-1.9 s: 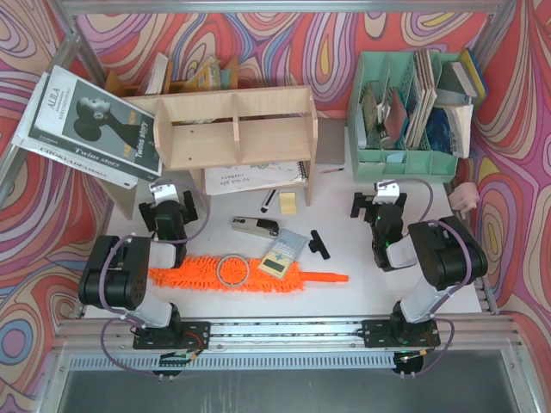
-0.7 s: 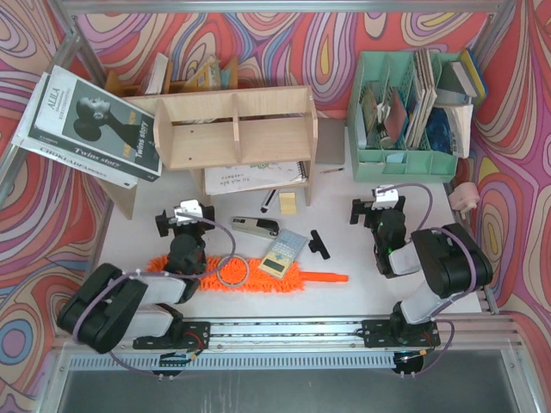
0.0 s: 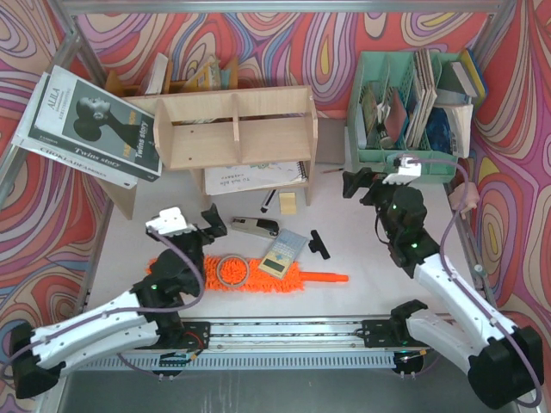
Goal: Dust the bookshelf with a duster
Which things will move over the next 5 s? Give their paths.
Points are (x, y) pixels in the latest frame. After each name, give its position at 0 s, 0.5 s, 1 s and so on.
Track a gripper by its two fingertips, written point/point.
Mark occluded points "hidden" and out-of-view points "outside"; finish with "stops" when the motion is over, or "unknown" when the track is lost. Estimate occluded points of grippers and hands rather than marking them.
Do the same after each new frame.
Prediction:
calculator: (283, 253) (283, 253) (283, 253) (283, 253) (283, 253) (283, 253) (283, 253) (285, 253) (291, 250) (299, 243) (304, 239)
black T-shaped clip: (319, 244) (319, 244) hidden hidden (319, 244) (319, 244) (319, 244) (319, 244) (324, 245) (328, 246) (331, 246)
robot's left gripper: (178, 212)/(212, 204) (142, 241)/(165, 225) (166, 238)/(200, 229) (173, 240)/(207, 236) (175, 239)/(208, 235) (175, 239)/(208, 235) (175, 239)/(208, 235) (176, 239)/(209, 236) (178, 239)/(211, 235) stops
robot's right gripper: (345, 172)/(374, 175) (312, 212)/(340, 218) (283, 245)/(313, 251) (269, 249)/(299, 256) (271, 254)/(299, 262) (269, 252)/(297, 260) (270, 254)/(296, 262) (272, 252)/(294, 259) (281, 248)/(302, 257) (290, 240)/(310, 251) (294, 234)/(313, 245)

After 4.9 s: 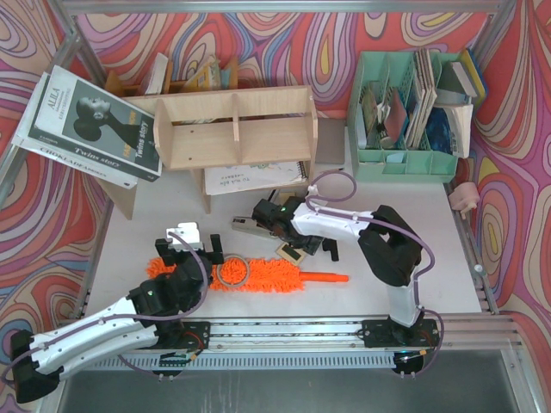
thin tape ring: (232, 271) (232, 271) (232, 271) (232, 271) (232, 271) (232, 271) (232, 270) (228, 267) (224, 262) (222, 252) (221, 237)
robot's left gripper: (181, 238)/(214, 236) (181, 238)/(214, 236) (179, 238)/(212, 235) (167, 241)/(199, 233) (160, 245)/(192, 235) (161, 245)/(193, 236) (161, 245)/(193, 236) (161, 245)/(193, 236) (162, 245)/(195, 236) (160, 246)/(191, 235) (156, 247)/(187, 235)
robot's right gripper: (294, 235)/(312, 246) (294, 231)/(314, 242) (282, 236)/(307, 243) (259, 250)/(281, 247) (242, 258)/(256, 252) (236, 260)/(248, 254) (238, 261)/(247, 256) (239, 259)/(242, 257) (233, 254)/(236, 252) (232, 242)/(236, 240) (233, 229)/(236, 228)

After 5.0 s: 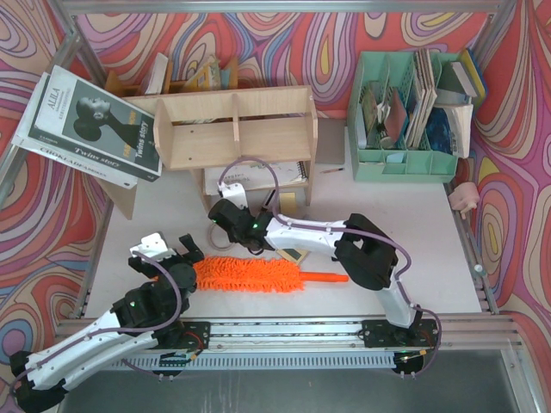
orange fluffy duster: (243, 274) (243, 274) (243, 274) (243, 274) (243, 274) (243, 274) (243, 274) (243, 274) (242, 274) (229, 280) (205, 271)
robot's left gripper: (156, 247)/(187, 235) (156, 248)/(187, 235) (163, 247)/(192, 233) (184, 252)/(211, 234) (198, 279)/(219, 256) (208, 285)/(227, 261) (209, 289)/(225, 267) (212, 284)/(227, 262) (217, 274)/(220, 268) (203, 274)/(205, 271) (183, 263)/(185, 259)
robot's right gripper: (233, 229)/(237, 228) (230, 227)/(235, 225) (234, 234)/(250, 229) (245, 231)/(273, 223) (256, 234)/(285, 225) (263, 246)/(292, 237) (264, 248)/(293, 239) (266, 247)/(294, 238) (272, 239)/(302, 233) (276, 242)/(305, 232) (271, 243)/(297, 226)

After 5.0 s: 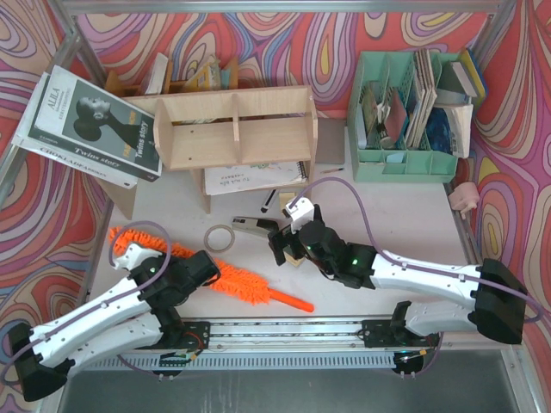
orange fluffy duster: (204, 270) (187, 265) (180, 264) (173, 263) (170, 263) (171, 264) (171, 263) (170, 253) (159, 243) (144, 253) (135, 254)
robot's left gripper: (182, 263)/(184, 259) (167, 259)/(169, 255) (156, 257)/(157, 253) (152, 259)/(153, 255) (150, 260)/(151, 256) (151, 261)/(151, 257) (151, 259)/(151, 255) (147, 268)/(150, 247) (165, 258)/(173, 232) (174, 248)/(176, 240) (167, 248)/(169, 243)
robot's right gripper: (271, 243)/(297, 226) (264, 265)/(282, 240) (259, 296)/(271, 268) (259, 306)/(269, 279) (250, 302)/(261, 276) (252, 297)/(258, 280) (253, 298)/(255, 291) (251, 291)/(253, 284) (242, 285)/(244, 277) (232, 290)/(234, 283) (225, 293)/(230, 275)

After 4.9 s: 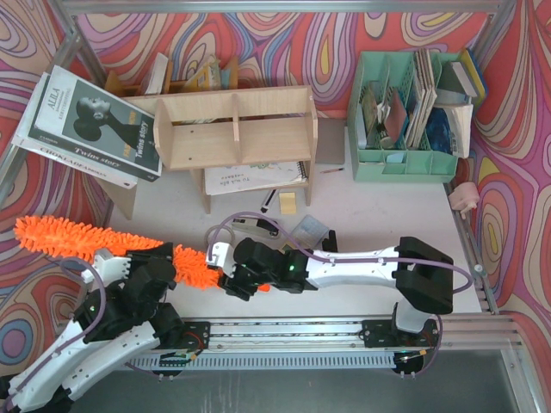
orange fluffy duster: (135, 256) (135, 248) (136, 240) (136, 230) (130, 206) (121, 171) (126, 132) (140, 135) (143, 150) (135, 174) (116, 197)
robot's left gripper: (168, 248)/(169, 243) (167, 248)/(168, 243) (158, 255)/(159, 236) (134, 252)/(144, 227) (146, 231)/(170, 224) (175, 215)/(205, 229) (190, 219)/(217, 243) (152, 216)/(186, 229) (123, 221)/(158, 219) (116, 225)/(151, 220) (116, 225)/(151, 220)
robot's right gripper: (227, 292)/(230, 279) (224, 286)/(229, 272) (227, 283)/(230, 275) (236, 269)/(239, 261) (238, 248)/(242, 240) (233, 226)/(239, 218) (230, 203)/(236, 196) (222, 221)/(228, 214) (212, 235)/(219, 229) (209, 249)/(214, 243) (218, 246)/(222, 238)

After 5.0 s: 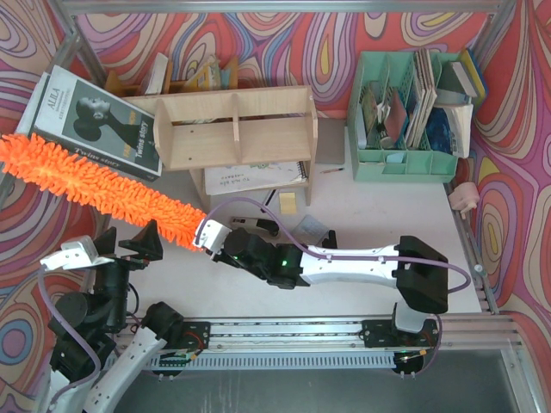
orange fluffy duster: (115, 198) (132, 202) (166, 210) (150, 191) (182, 207) (149, 194) (168, 205) (147, 202) (140, 203) (180, 217) (159, 205)
robot's right gripper: (218, 245)/(222, 237) (232, 242)/(236, 234) (262, 245)/(266, 238) (251, 232)/(255, 225) (272, 247)/(276, 240) (247, 240)/(251, 232) (258, 248)/(262, 241) (250, 248)/(254, 241) (234, 242)/(238, 235) (271, 261)/(275, 254) (252, 253)/(256, 245)

